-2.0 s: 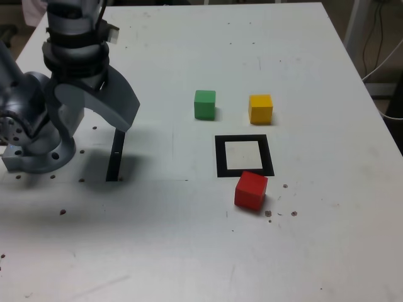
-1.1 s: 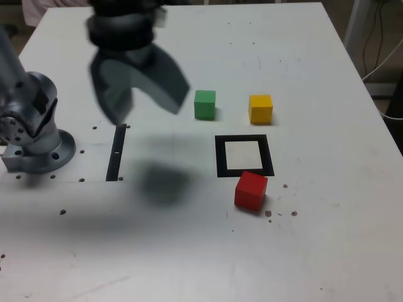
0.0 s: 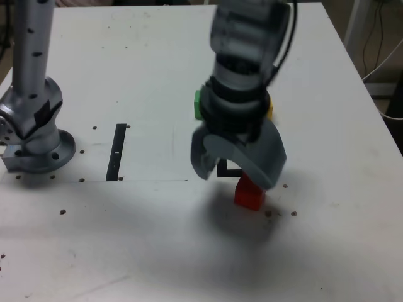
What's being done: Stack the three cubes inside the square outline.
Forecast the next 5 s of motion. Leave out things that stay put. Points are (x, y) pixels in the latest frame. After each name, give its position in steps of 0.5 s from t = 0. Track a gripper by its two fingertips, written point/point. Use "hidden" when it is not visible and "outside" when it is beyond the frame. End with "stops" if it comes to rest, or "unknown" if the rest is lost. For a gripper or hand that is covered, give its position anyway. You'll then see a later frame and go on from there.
red cube: (251, 191) (251, 191) (251, 191) (247, 173) (244, 155) (243, 143) (245, 140) (241, 142) (241, 146) stops
gripper: (269, 194)/(213, 168) (271, 205)/(230, 185) (263, 206)/(234, 193) (256, 202)/(239, 194) (255, 189)/(239, 182) (248, 145)/(232, 142) (252, 151)/(236, 149) (246, 152)/(229, 149) (269, 156)/(228, 149) (276, 157)/(223, 148) (268, 135)/(216, 123)

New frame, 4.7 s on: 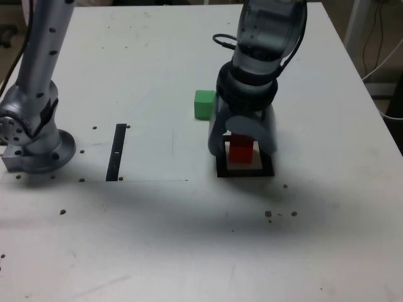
yellow cube: hidden hidden (261, 109) (261, 109) (261, 107) (261, 100) (261, 93) (251, 106) (240, 124) (242, 128) (242, 127)
gripper: (274, 155)/(221, 145) (285, 117)/(231, 106) (293, 97)/(245, 89) (284, 114)/(246, 109) (268, 117)/(252, 116) (267, 120)/(256, 120) (268, 104)/(256, 103) (249, 125)/(236, 123) (244, 136)/(231, 133) (246, 140)/(233, 137) (253, 141)/(235, 138)

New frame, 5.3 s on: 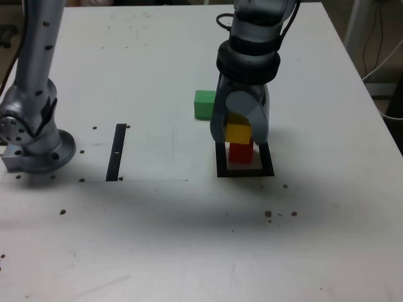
green cube: (205, 104) (205, 104) (205, 104) (205, 104) (205, 104) (205, 104) (205, 104) (205, 104) (208, 104) (220, 87) (229, 89)
gripper: (251, 142)/(229, 137) (267, 144)/(230, 137) (280, 146)/(227, 135) (278, 137)/(222, 126) (250, 103)/(195, 95) (228, 103)/(178, 95) (228, 111)/(185, 104) (211, 111)/(188, 108) (203, 110)/(198, 109) (212, 93)/(209, 92) (234, 89)/(231, 88)

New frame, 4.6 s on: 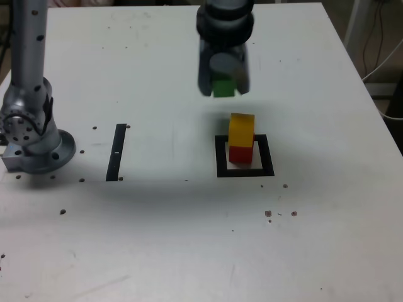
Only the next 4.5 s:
green cube: (223, 82) (231, 90) (239, 98) (243, 103) (241, 105) (241, 106) (240, 112) stops
gripper: (219, 87)/(216, 87) (233, 90)/(230, 89) (239, 94)/(236, 94) (240, 109)/(235, 108) (246, 113)/(229, 109) (255, 118)/(231, 113) (282, 126)/(225, 111) (281, 128)/(224, 113) (247, 93)/(185, 84) (182, 117)/(124, 108)

